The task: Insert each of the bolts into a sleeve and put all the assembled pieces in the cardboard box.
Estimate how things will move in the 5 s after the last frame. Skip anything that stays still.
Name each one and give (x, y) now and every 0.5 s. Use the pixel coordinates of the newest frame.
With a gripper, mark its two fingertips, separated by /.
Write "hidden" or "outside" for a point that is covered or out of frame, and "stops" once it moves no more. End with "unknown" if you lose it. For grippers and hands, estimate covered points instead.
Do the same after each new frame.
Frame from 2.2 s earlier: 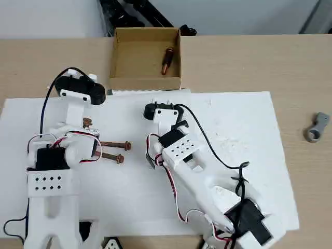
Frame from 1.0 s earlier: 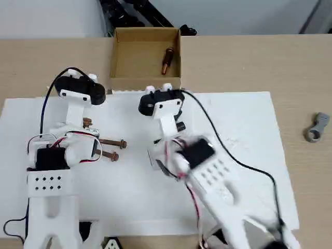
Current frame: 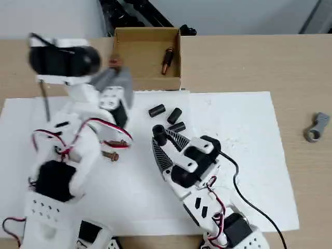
copper flange bolt: (116, 75) (157, 88) (161, 102) (162, 102) (158, 98) (158, 98) (160, 107) (161, 117) (158, 104) (152, 75) (148, 59)
black sleeve: (160, 135) (160, 134) hidden hidden (163, 133) (163, 134) hidden hidden hidden hidden (148, 61)
left gripper: (111, 70)/(123, 70) (150, 82)/(163, 83) (155, 95)/(169, 96) (156, 95)/(169, 96) (152, 91)/(164, 92) (152, 91)/(165, 91) (154, 99)/(171, 101) (156, 106)/(177, 111) (131, 108)/(150, 112) (89, 106)/(101, 108) (61, 110)/(70, 110)
right gripper: (154, 139)/(165, 132) (155, 139)/(166, 131) (157, 139)/(169, 130) (157, 138)/(170, 129) (157, 137)/(169, 129) (157, 138)/(169, 129) (157, 138)/(169, 129) (158, 138)/(170, 129) (154, 118)/(165, 110) (147, 84)/(158, 79) (148, 59)/(159, 55)

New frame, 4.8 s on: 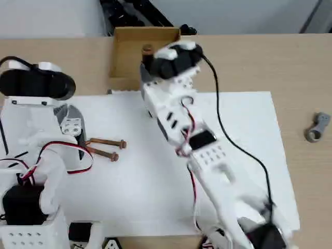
copper flange bolt: (148, 59) hidden hidden (126, 73) stops
copper flange bolt: (73, 148) (73, 148) (73, 148) hidden hidden (73, 148) (72, 148) (72, 145) (71, 141) (68, 135) (67, 117)
black sleeve: (148, 61) hidden hidden (129, 76) stops
left gripper: (63, 105)/(72, 106) (57, 117)/(68, 116) (59, 119)/(70, 119) (71, 122)/(80, 122) (73, 129)/(83, 130) (56, 138)/(66, 143) (54, 146)/(63, 156) (58, 142)/(62, 151) (62, 138)/(61, 145) (64, 129)/(60, 134) (64, 108)/(59, 112)
right gripper: (143, 64)/(154, 60) (157, 51)/(166, 48) (156, 62)/(165, 58) (162, 62)/(175, 56) (170, 73)/(184, 67) (176, 98)/(192, 93) (174, 111)/(189, 106) (174, 111)/(189, 107) (173, 112)/(188, 108) (170, 113)/(185, 111) (159, 110)/(172, 113)

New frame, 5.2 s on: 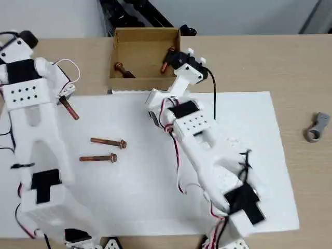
copper flange bolt: (67, 106) (58, 104) (49, 102) (39, 100) (40, 100) (40, 101) (40, 101) (40, 99) (45, 88) (75, 76) (116, 71)
black sleeve: (157, 110) (157, 110) (157, 110) (157, 110) (157, 110) (157, 110) (157, 110) (159, 102) (171, 88) (182, 113) (179, 131)
left gripper: (64, 97)/(59, 101) (55, 98)/(54, 100) (45, 99)/(49, 100) (36, 100)/(44, 100) (36, 100)/(45, 100) (37, 101)/(45, 100) (37, 101)/(45, 100) (36, 99)/(45, 98) (40, 89)/(51, 88) (70, 75)/(81, 74) (110, 68)/(123, 69)
right gripper: (151, 108)/(164, 114) (150, 108)/(163, 114) (148, 107)/(162, 115) (146, 106)/(160, 115) (146, 106)/(160, 115) (148, 105)/(160, 115) (153, 105)/(160, 114) (155, 99)/(164, 105) (165, 94)/(177, 90) (175, 118)/(188, 113) (171, 135)/(185, 129)

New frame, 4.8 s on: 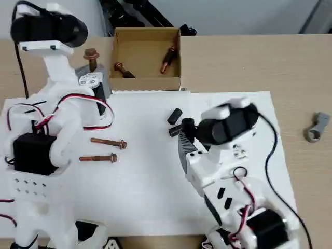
copper flange bolt: (93, 68) (150, 75) (169, 95) (167, 98) (166, 100) (163, 101) (161, 102) (165, 110) (167, 121) (177, 112) (179, 91)
black sleeve: (189, 129) (163, 134) hidden hidden hidden (163, 136) (163, 136) (168, 132) (168, 130) (177, 115) (179, 92)
left gripper: (88, 66)/(100, 66) (145, 72)/(157, 73) (164, 90)/(176, 92) (163, 93)/(175, 94) (161, 95)/(174, 96) (158, 96)/(171, 97) (157, 97)/(169, 98) (161, 105)/(173, 107) (163, 115)/(183, 122) (146, 114)/(171, 121) (121, 112)/(143, 116)
right gripper: (181, 132)/(195, 128) (157, 139)/(170, 131) (159, 141)/(172, 131) (159, 141)/(172, 131) (159, 141)/(172, 131) (158, 140)/(170, 130) (158, 140)/(170, 130) (163, 137)/(175, 127) (163, 136)/(176, 127) (170, 117)/(183, 112) (171, 93)/(184, 90)

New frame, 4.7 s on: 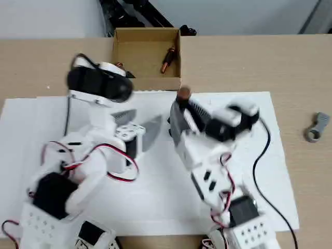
copper flange bolt: (183, 103) (176, 83) (170, 64) (164, 52) (158, 51) (151, 50) (160, 54) (164, 58) stops
black sleeve: (183, 104) (176, 84) (170, 64) (164, 51) (158, 49) (153, 48) (162, 52) (167, 56) stops
assembled bolt and sleeve: (168, 60) hidden hidden hidden hidden (167, 67) stops
left gripper: (135, 111)/(160, 116) (112, 113)/(131, 116) (89, 114)/(101, 115) (78, 119)/(86, 121) (85, 129)/(92, 135) (92, 139)/(99, 149) (105, 135)/(106, 146) (108, 136)/(108, 149) (113, 138)/(114, 153) (114, 139)/(115, 151) (115, 140)/(116, 149)
right gripper: (174, 104)/(188, 102) (168, 85)/(182, 82) (162, 66)/(175, 62) (160, 59)/(173, 54) (166, 70)/(179, 65) (171, 80)/(185, 75) (198, 104)/(213, 100) (204, 131)/(218, 128) (206, 144)/(220, 139) (207, 145)/(221, 141) (207, 147)/(221, 142)

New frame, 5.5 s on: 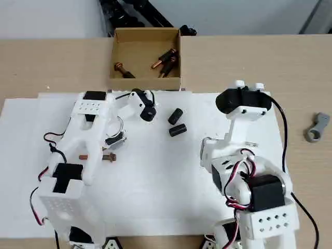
copper flange bolt: (109, 145) (95, 135) (78, 125) (71, 134) (66, 148) (66, 148) (66, 148) (66, 148) (64, 142) (59, 127) (54, 112)
copper flange bolt: (98, 157) (95, 156) (92, 155) (92, 155) (92, 155) (92, 155) (92, 155) (91, 156) (89, 158) stops
black sleeve: (175, 116) (174, 117) (173, 117) (173, 117) (173, 117) (173, 117) (173, 117) (172, 118) (173, 119) (178, 119) (183, 119)
black sleeve: (177, 130) (176, 130) (174, 131) (174, 131) (174, 131) (174, 131) (174, 131) (172, 131) (169, 131) (170, 133) (171, 135)
white paper sheet: (110, 154) (108, 153) (106, 152) (106, 152) (106, 152) (106, 152) (106, 152) (105, 153) stops
left gripper: (116, 139)/(117, 147) (98, 128)/(102, 133) (76, 121)/(84, 123) (67, 135)/(76, 135) (62, 151)/(72, 151) (62, 151)/(71, 151) (62, 151)/(71, 151) (62, 151)/(71, 151) (59, 144)/(69, 143) (53, 127)/(63, 124) (47, 109)/(58, 105)
right gripper: (207, 147)/(221, 142) (201, 141)/(215, 138) (186, 126)/(200, 127) (171, 110)/(185, 117) (165, 110)/(179, 119) (163, 112)/(177, 121) (162, 113)/(176, 121) (164, 114)/(176, 122) (167, 116)/(177, 122) (172, 120)/(183, 121) (177, 123)/(189, 120)

